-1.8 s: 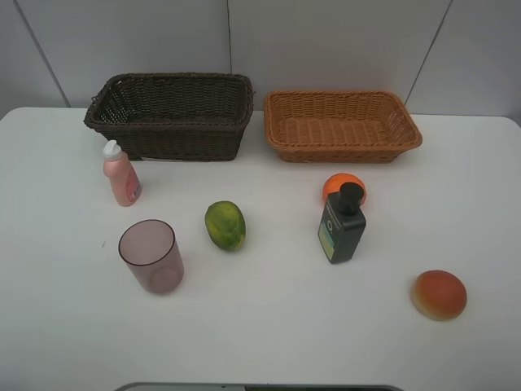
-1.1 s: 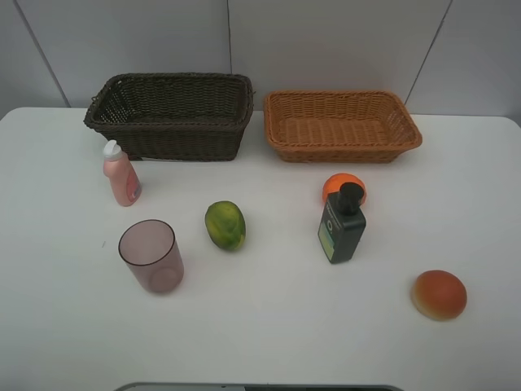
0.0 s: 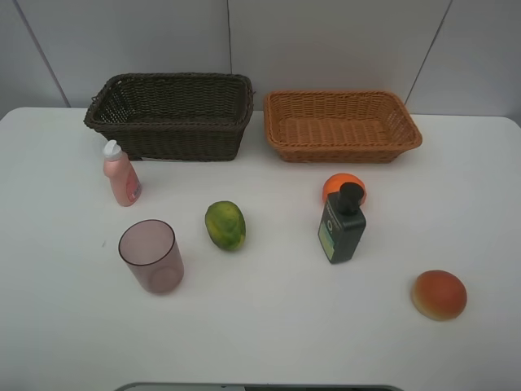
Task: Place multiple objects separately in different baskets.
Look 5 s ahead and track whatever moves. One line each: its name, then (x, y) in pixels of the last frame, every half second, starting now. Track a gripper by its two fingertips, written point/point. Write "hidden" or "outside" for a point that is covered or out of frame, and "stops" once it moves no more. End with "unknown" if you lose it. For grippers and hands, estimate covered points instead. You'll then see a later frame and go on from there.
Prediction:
red-yellow peach: (439, 295) (439, 295) (439, 295) (439, 295) (439, 295) (439, 295) (439, 295) (438, 294) (433, 292) (429, 291) (429, 291)
black robot gripper: outside outside outside (439, 170)/(512, 172) (420, 203)/(493, 217) (419, 242)/(493, 269) (412, 263)/(484, 295) (401, 270)/(469, 305) (398, 275)/(460, 307) (402, 283)/(453, 308) (402, 283)/(453, 308)

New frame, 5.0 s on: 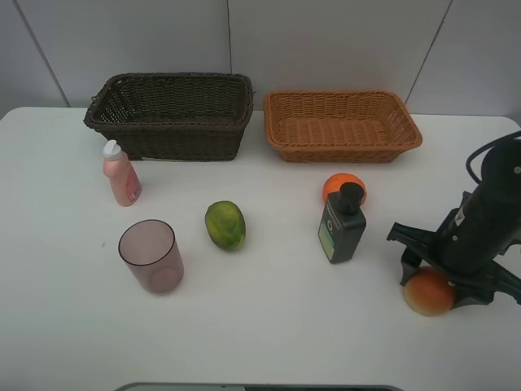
red-yellow peach: (429, 291) (455, 233) (442, 139) (357, 106) (326, 109) (319, 122) (323, 122) stops
black robot gripper: (402, 283)/(453, 308) (423, 233)/(481, 241) (411, 147)/(470, 139) (335, 114)/(378, 103) (309, 114)/(345, 108) (298, 119)/(341, 115) (299, 116)/(348, 110) (308, 140)/(361, 135) (316, 165)/(373, 161) (320, 183)/(378, 179) (314, 185)/(370, 183)

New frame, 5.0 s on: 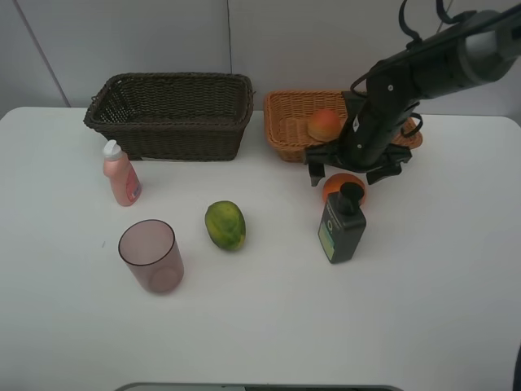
orange: (344, 192) (344, 192) (347, 192) (348, 191) (354, 172) (361, 146) (364, 121) (362, 124) (360, 128) stops
black robot gripper: (314, 185)/(370, 183) (315, 198)/(368, 195) (320, 201)/(368, 197) (322, 201)/(368, 197) (327, 180)/(377, 174) (334, 153)/(386, 143) (337, 126)/(389, 116) (338, 127)/(386, 118) (340, 128)/(384, 121) (337, 132)/(382, 126) (330, 141)/(381, 132)

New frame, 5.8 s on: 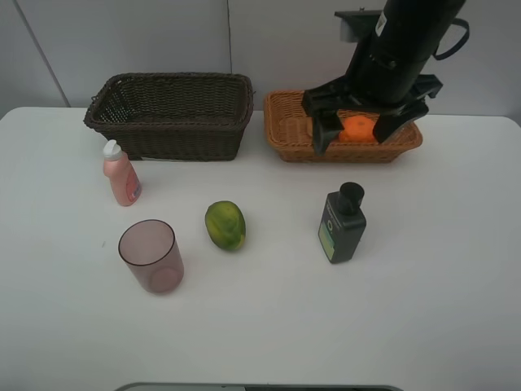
dark green bottle: (342, 224) (342, 224) (342, 224) (342, 224) (342, 224) (342, 224) (336, 212) (312, 160) (287, 108) (235, 68) (213, 68)
black robot gripper: (319, 154)/(379, 142) (313, 188)/(379, 175) (310, 212)/(374, 199) (308, 220)/(372, 206) (318, 237)/(370, 223) (331, 232)/(344, 227) (325, 220)/(338, 214) (301, 167)/(314, 161) (277, 114)/(290, 108) (224, 74)/(237, 69) (199, 66)/(220, 61)

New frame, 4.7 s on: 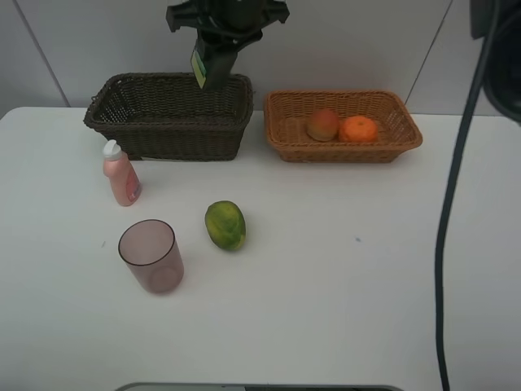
dark green bottle: (215, 54) (212, 75) (210, 97) (208, 119) (208, 120) hidden hidden (208, 120) stops
black robot gripper: (204, 60)/(216, 55) (197, 69)/(222, 63) (190, 77)/(228, 71) (183, 86)/(234, 80) (197, 69)/(252, 58) (203, 114)/(259, 91) (213, 166)/(271, 133) (214, 213)/(275, 183) (197, 219)/(259, 192) (195, 224)/(257, 202) (193, 230)/(254, 211)

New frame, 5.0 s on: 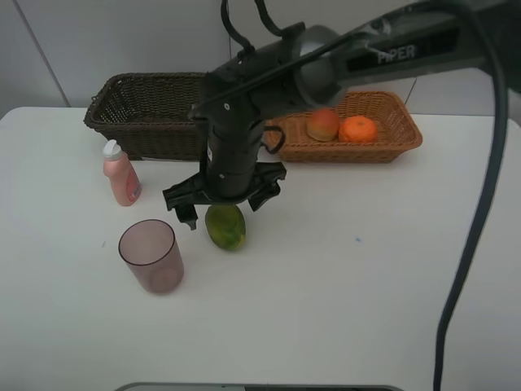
green mango: (225, 226) (225, 226) (225, 226) (225, 227) (225, 227) (248, 172) (297, 122) (307, 102) (300, 113) (300, 119) (299, 119)
black robot gripper: (193, 229)/(254, 210) (194, 238)/(255, 219) (198, 244)/(252, 226) (205, 244)/(246, 231) (206, 244)/(245, 231) (226, 186)/(267, 177) (276, 133)/(316, 124) (287, 111)/(324, 103) (282, 119)/(317, 112) (279, 126)/(321, 118) (275, 126)/(323, 116)

